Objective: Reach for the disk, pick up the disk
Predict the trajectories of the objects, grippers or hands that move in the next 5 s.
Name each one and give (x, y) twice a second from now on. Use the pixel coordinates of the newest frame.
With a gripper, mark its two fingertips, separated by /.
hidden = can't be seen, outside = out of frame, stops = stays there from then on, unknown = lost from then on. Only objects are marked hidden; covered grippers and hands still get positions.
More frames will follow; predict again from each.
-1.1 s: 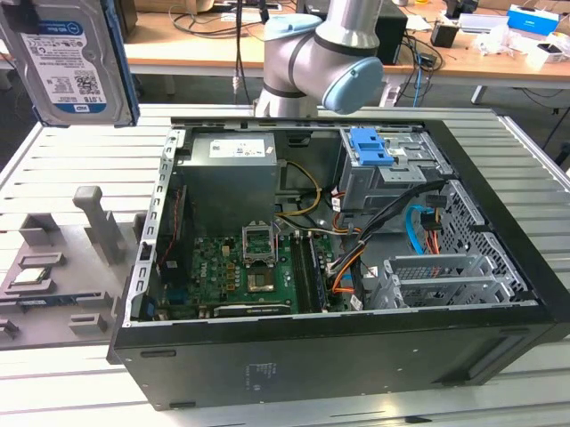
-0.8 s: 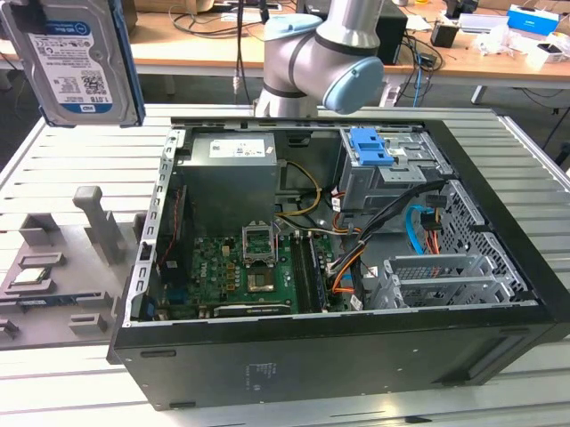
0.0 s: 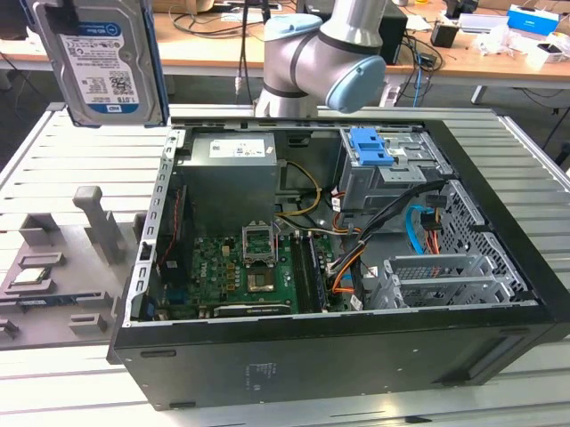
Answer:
hard disk in blue caddy: (104, 59) (120, 59) (136, 59) (151, 59) (167, 59) (180, 59) (192, 59) (205, 59) (219, 59) (235, 59) (248, 60)
gripper: (77, 24)/(68, 34) (95, 24)/(87, 34) (112, 25)/(104, 35) (131, 25)/(125, 35) (144, 26)/(138, 36) (158, 26)/(153, 36) (170, 26)/(165, 36) (184, 27)/(181, 37) (197, 27)/(194, 37) (214, 28)/(212, 38) (227, 28)/(226, 38)

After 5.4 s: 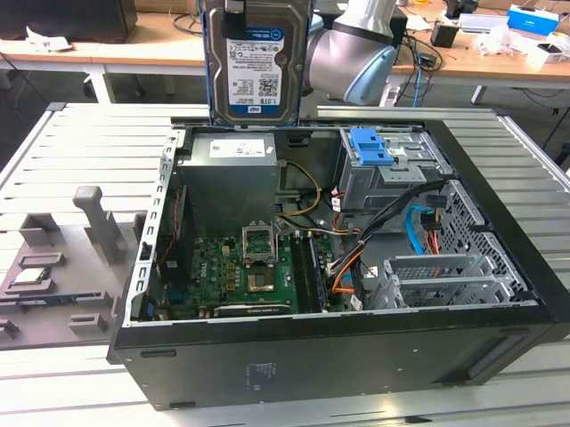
hard disk in blue caddy: (256, 60) (273, 60) (290, 60) (307, 60) (310, 62) (310, 65) (309, 71) (308, 78) (309, 84) (311, 90) (312, 95)
gripper: (238, 29)/(237, 38) (258, 29)/(258, 39) (277, 30)/(278, 39) (290, 30)/(292, 40) (290, 30)/(292, 40) (290, 34)/(292, 44) (289, 45)/(291, 55) (289, 54)/(290, 64) (289, 59)/(291, 70) (290, 66)/(292, 77) (291, 70)/(293, 82)

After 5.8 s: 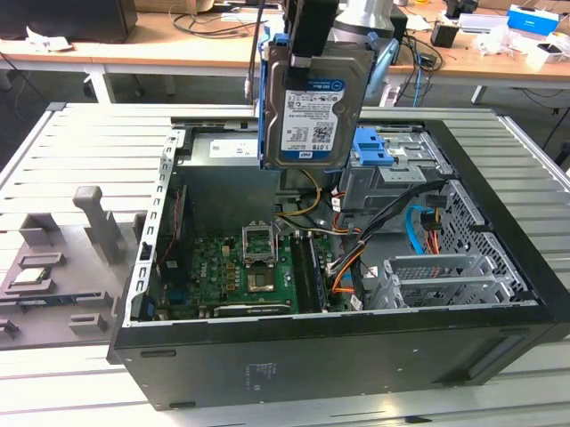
hard disk in blue caddy: (314, 103) (316, 109) (318, 115) (319, 121) (321, 126) (323, 134) (325, 141) (327, 148) (330, 156) (333, 166) (336, 178)
gripper: (293, 78)/(295, 91) (293, 83)/(296, 96) (294, 88)/(297, 102) (296, 95)/(298, 110) (297, 101)/(300, 116) (298, 108)/(301, 124) (299, 114)/(302, 131) (301, 122)/(304, 140) (302, 130)/(306, 149) (304, 139)/(308, 160) (306, 147)/(310, 169)

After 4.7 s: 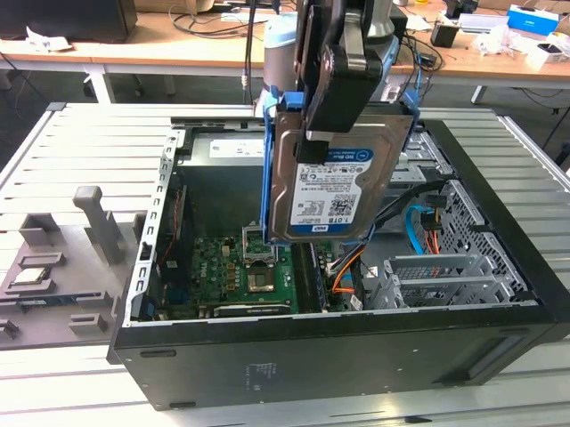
hard disk in blue caddy: (334, 170) (337, 183) (340, 193) (343, 203) (347, 216) (356, 223) (370, 226) (393, 225) (414, 219) (432, 211) (451, 202)
gripper: (305, 143)/(309, 164) (307, 154)/(311, 176) (309, 164)/(313, 187) (311, 175)/(316, 200) (314, 188)/(319, 216) (315, 196)/(321, 225) (338, 196)/(345, 225) (363, 196)/(372, 225) (391, 195)/(401, 223) (408, 189)/(420, 216) (430, 179)/(442, 203)

